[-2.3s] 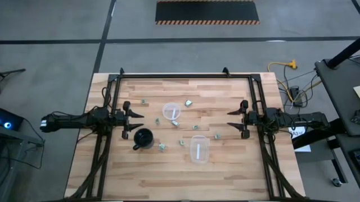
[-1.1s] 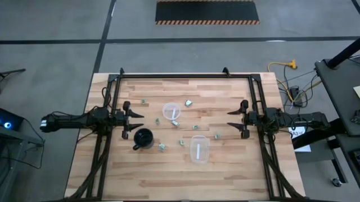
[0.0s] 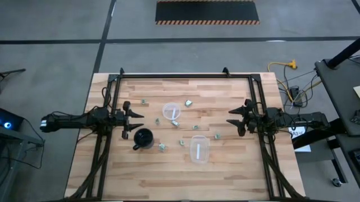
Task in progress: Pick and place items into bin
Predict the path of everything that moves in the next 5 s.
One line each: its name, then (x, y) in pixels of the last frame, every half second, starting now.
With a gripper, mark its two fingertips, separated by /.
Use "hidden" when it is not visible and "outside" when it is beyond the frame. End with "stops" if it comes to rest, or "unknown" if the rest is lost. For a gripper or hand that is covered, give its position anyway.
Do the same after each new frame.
robot's right gripper: (227, 120)/(228, 113) (229, 119)/(228, 111) (236, 111)/(235, 104) (257, 102)/(256, 93) (255, 97)/(254, 87) (238, 106)/(238, 96) (228, 111)/(227, 102) (223, 121)/(221, 112) (222, 129)/(220, 121) (220, 136)/(218, 128) (217, 141)/(215, 133)

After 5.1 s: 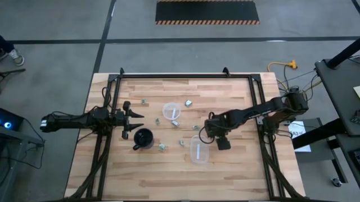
small green and metal block: (217, 136) hidden hidden hidden hidden (205, 133) (204, 138) (202, 141) (201, 142) (201, 145) (200, 146)
robot's right gripper: (216, 141)/(214, 134) (218, 142)/(216, 135) (217, 141)/(216, 135) (216, 139)/(216, 139) (210, 131)/(210, 131) (205, 132)/(205, 132) (202, 140)/(202, 140) (200, 142)/(200, 142) (198, 143)/(198, 142) stops

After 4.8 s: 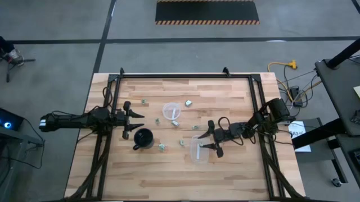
small green and metal block: (201, 145) (199, 146) (198, 148) (198, 150) (198, 151) (198, 153) (196, 153) (195, 152) (196, 154) (199, 156) (200, 155)
robot's right gripper: (199, 146)/(197, 139) (199, 145)/(199, 145) (196, 149)/(194, 144) (196, 151)/(194, 146) (196, 152)/(196, 152) (197, 155)/(194, 149) (195, 154)/(194, 154) (194, 151)/(194, 151) (194, 155)/(192, 149) (199, 157)/(194, 148) (201, 156)/(196, 147)

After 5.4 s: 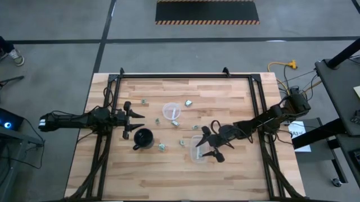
small green and metal block: (201, 155) (196, 151) (193, 147) (193, 143) (193, 143) (193, 143) (193, 143) (194, 143) (198, 146) (202, 148) (203, 149)
robot's left gripper: (144, 118)/(144, 124) (135, 107)/(135, 114) (145, 111)/(144, 118) (169, 124)/(167, 131) (181, 137)/(179, 144) (185, 143)/(183, 150) (193, 148)/(190, 155) (194, 145)/(193, 151) stops
robot's right gripper: (200, 156)/(196, 147) (195, 156)/(192, 147) (192, 147)/(190, 138) (192, 144)/(192, 135) stops

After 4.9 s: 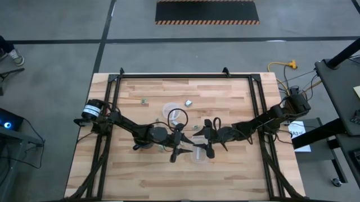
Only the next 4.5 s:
robot's left gripper: (194, 143)/(193, 150) (185, 134)/(185, 141) (164, 119)/(165, 125) (150, 112)/(151, 118) (146, 113)/(147, 119) (142, 114)/(143, 120) (143, 115)/(143, 122) stops
robot's right gripper: (193, 144)/(193, 136) (193, 145)/(193, 136) (193, 144)/(193, 136) (193, 144)/(193, 136) (193, 144)/(193, 136) (193, 143)/(193, 135) (193, 136)/(194, 128) (198, 130)/(200, 122) (199, 127)/(199, 120) (196, 130)/(195, 123)

